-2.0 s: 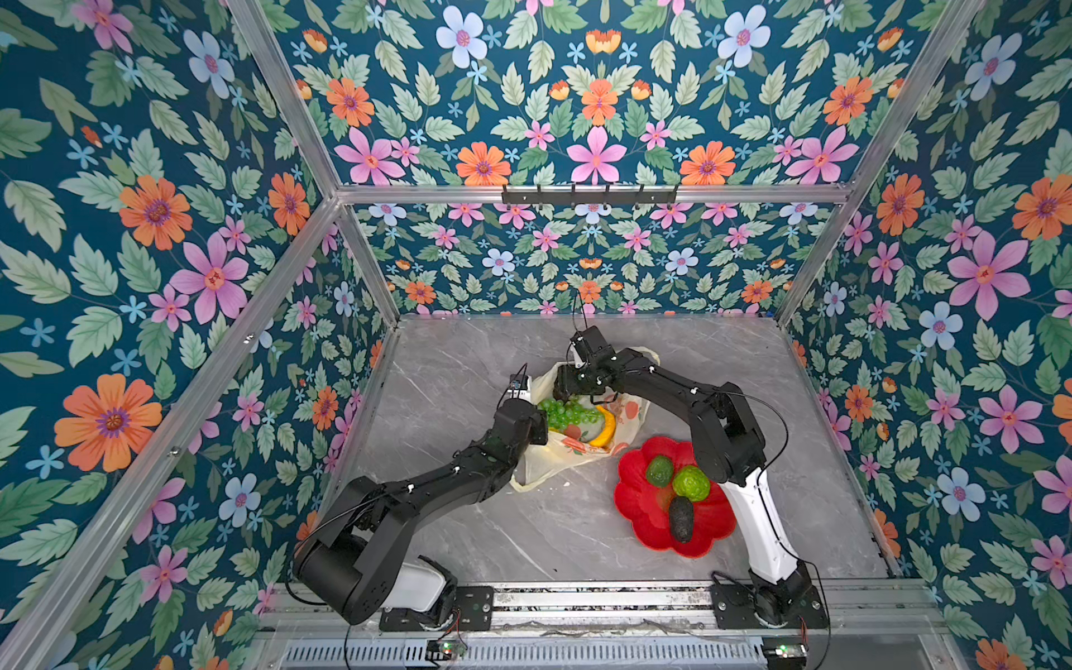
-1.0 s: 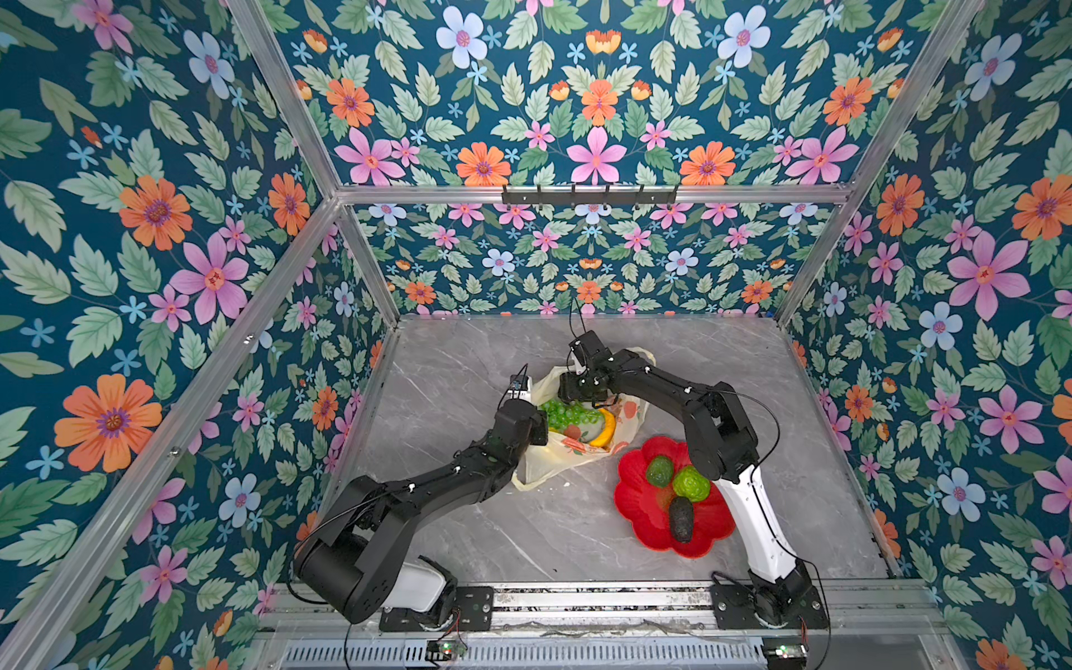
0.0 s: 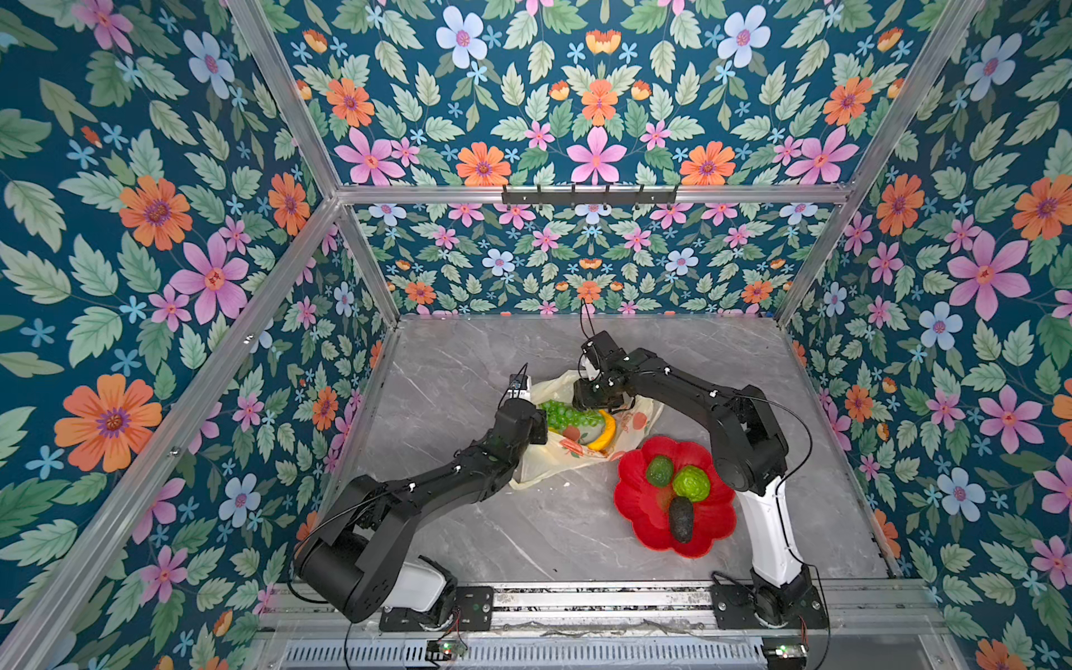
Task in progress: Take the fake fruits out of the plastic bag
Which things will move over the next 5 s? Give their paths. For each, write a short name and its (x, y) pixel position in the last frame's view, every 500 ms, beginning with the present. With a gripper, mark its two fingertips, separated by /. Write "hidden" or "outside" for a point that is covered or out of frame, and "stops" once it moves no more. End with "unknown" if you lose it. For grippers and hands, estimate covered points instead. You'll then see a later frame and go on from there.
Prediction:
robot's right gripper: (575, 403)/(596, 402) (581, 413)/(599, 411) (591, 422)/(607, 420) (621, 472)/(638, 467) (649, 514)/(668, 507) (658, 530)/(678, 521) (659, 532)/(681, 522) (654, 521)/(676, 511) (635, 468)/(659, 462) (596, 407)/(612, 408) (586, 384)/(599, 387)

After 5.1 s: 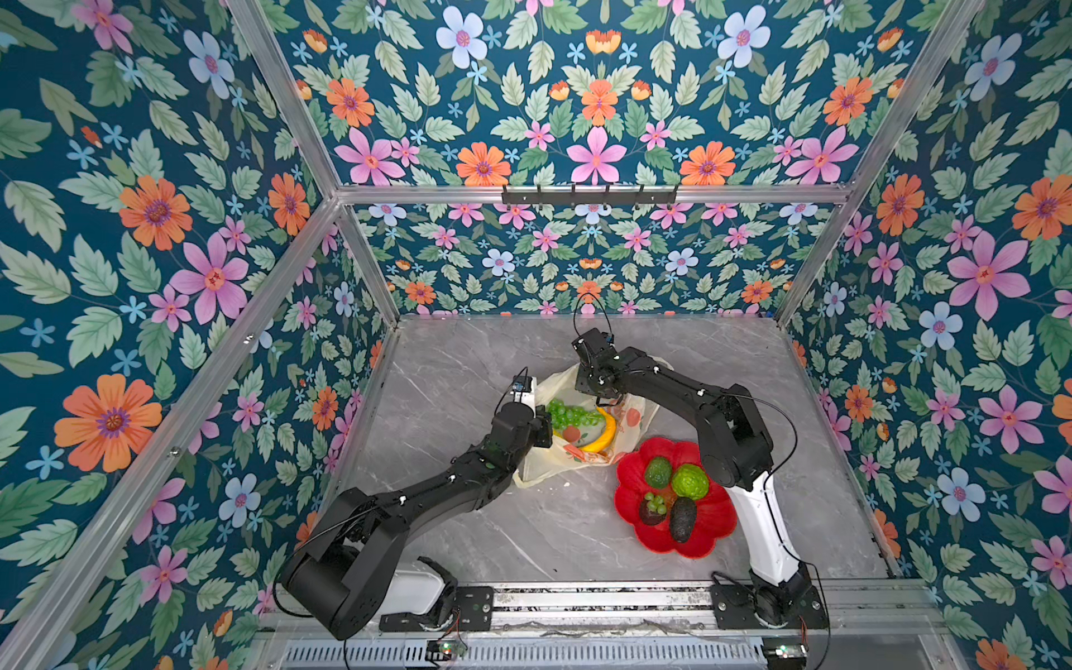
robot's right gripper: (587, 382)/(599, 385) (588, 378)/(597, 381) (590, 375)/(606, 380) (594, 371)/(620, 381) (595, 371)/(619, 380) (598, 364)/(616, 369) (594, 372)/(609, 376) (585, 396)/(601, 398) (598, 430)/(615, 430) (631, 473)/(649, 472) (626, 491)/(645, 490)

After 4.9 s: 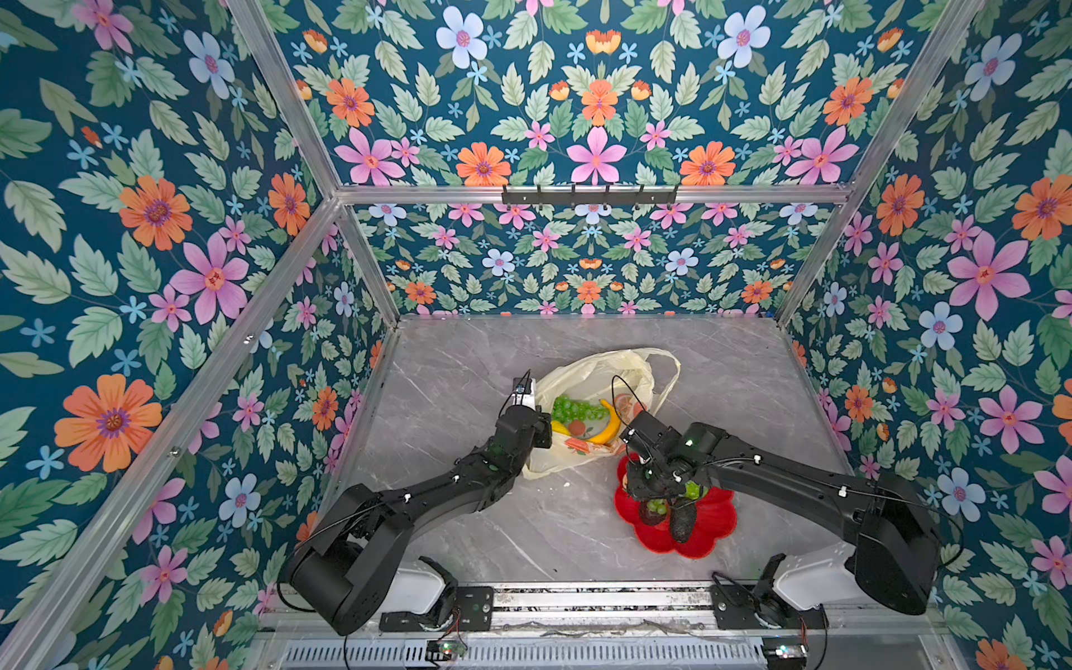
yellow lemon: (553, 425) (553, 425) (553, 425) (553, 425) (556, 429) (558, 430) (559, 432) (561, 432) (566, 428) (593, 435) (647, 465)
robot's left gripper: (539, 408)/(540, 408) (539, 407)/(540, 407) (539, 407)/(540, 407) (538, 408)/(538, 409) (529, 415)/(530, 415) (517, 434)/(518, 434) (524, 435)/(525, 435) stops
robot's right gripper: (629, 490)/(647, 489) (628, 496)/(646, 494) (627, 493)/(650, 491) (612, 462)/(634, 461) (570, 428)/(589, 428) (558, 445)/(577, 444) (546, 436)/(573, 434) (550, 437)/(574, 436) (558, 434)/(580, 433) (579, 440)/(602, 438) (639, 473)/(663, 471)

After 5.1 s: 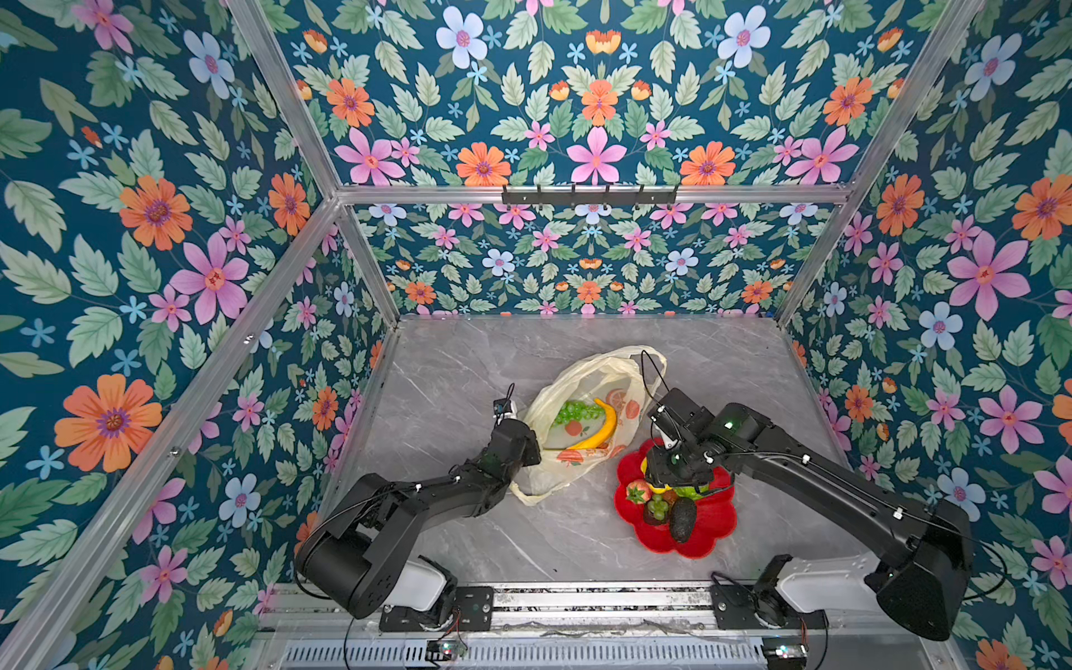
yellow lemon: (658, 472) (697, 506) (714, 523) (715, 526) (715, 524) (710, 519) stops
robot's right gripper: (648, 478)/(672, 477) (689, 509)/(715, 511) (700, 520)/(727, 524) (702, 525)/(729, 527) (702, 525)/(729, 526) (696, 522)/(726, 522) (694, 514)/(732, 513) (672, 481)/(705, 483) (595, 418)/(620, 421) (592, 423)/(614, 425) (598, 426)/(619, 429)

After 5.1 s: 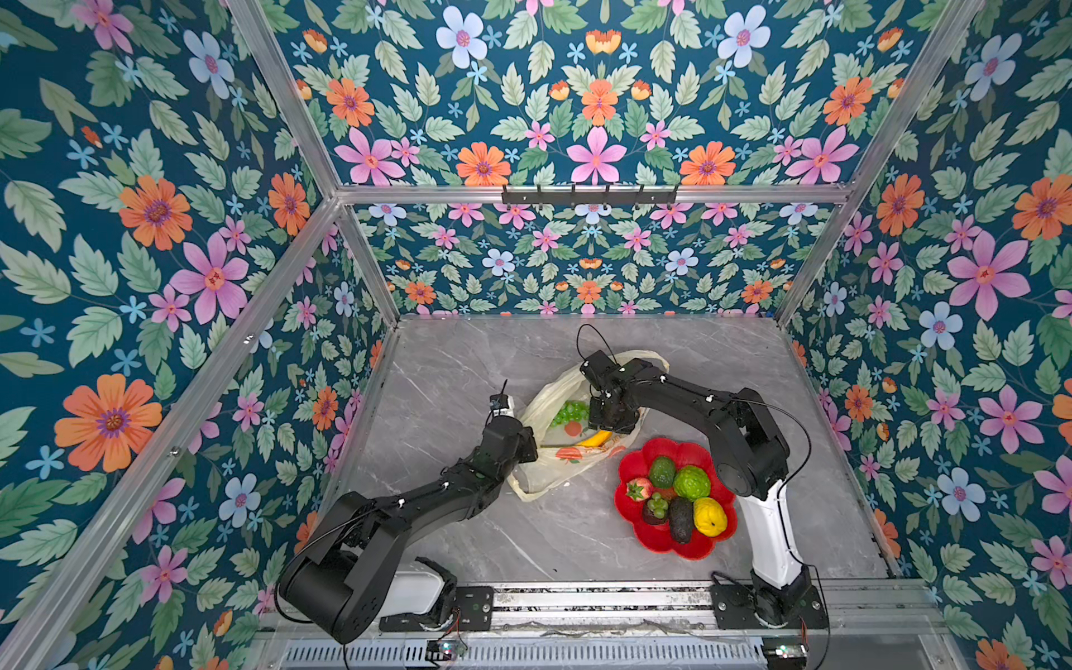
yellow banana: (598, 429) (593, 420) (590, 414) (588, 410) (590, 410) (602, 422) (640, 432) (676, 440) (690, 452) (703, 464) (703, 468)
robot's right gripper: (595, 426)/(616, 429) (591, 419)/(606, 421) (589, 408)/(599, 410) (591, 404)/(600, 406) (590, 399)/(599, 401) (599, 411)/(609, 412) (642, 427)/(652, 425) (680, 425)/(690, 420) (696, 438)/(703, 430) (693, 450)/(699, 442) (692, 457)/(698, 448)

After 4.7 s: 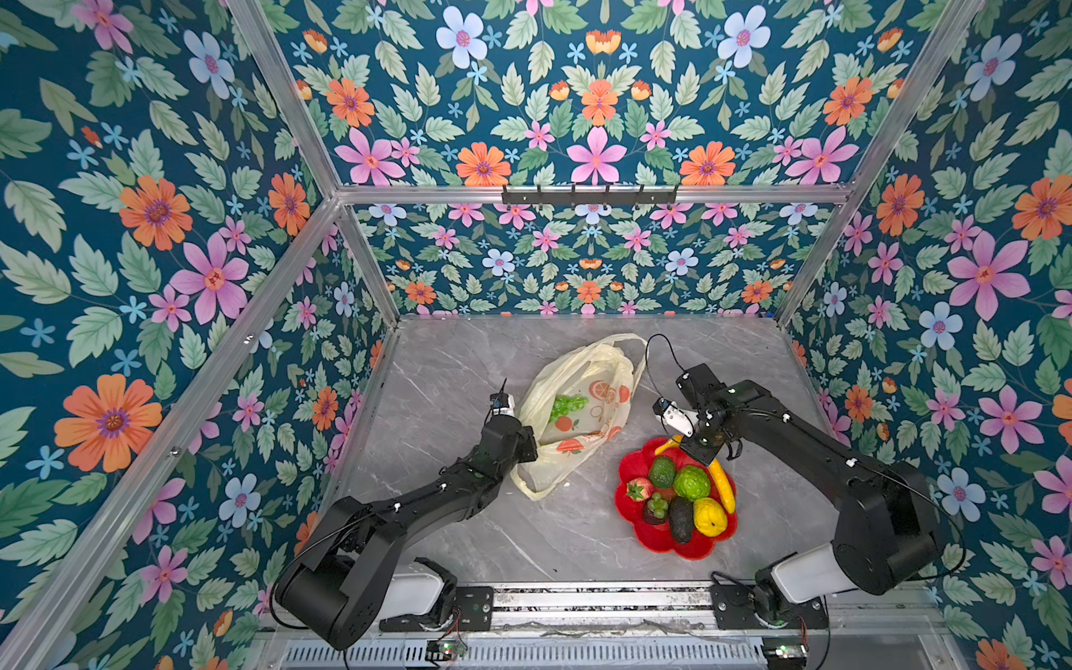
cream plastic bag: (576, 412) (576, 412) (576, 412) (576, 412) (574, 417) (567, 425) (563, 428) (560, 429) (557, 427) stops
green grape bunch: (568, 405) (568, 405) (568, 405) (568, 405) (565, 409) (547, 417) (540, 419) (537, 419) (539, 420) stops
robot's left gripper: (526, 430)/(527, 430) (526, 431)/(527, 431) (526, 431)/(527, 431) (526, 431)/(527, 431) (520, 431)/(521, 431) (505, 425)/(506, 425) (494, 423)/(495, 423) (490, 426)/(491, 426) stops
robot's right gripper: (693, 454)/(698, 446) (691, 459)/(697, 449) (690, 462)/(698, 449) (691, 458)/(702, 442) (656, 425)/(672, 409) (569, 426)/(579, 406) (541, 431)/(551, 411) (528, 431)/(543, 401) (523, 432)/(538, 399) (523, 434)/(538, 403) (525, 433)/(536, 410)

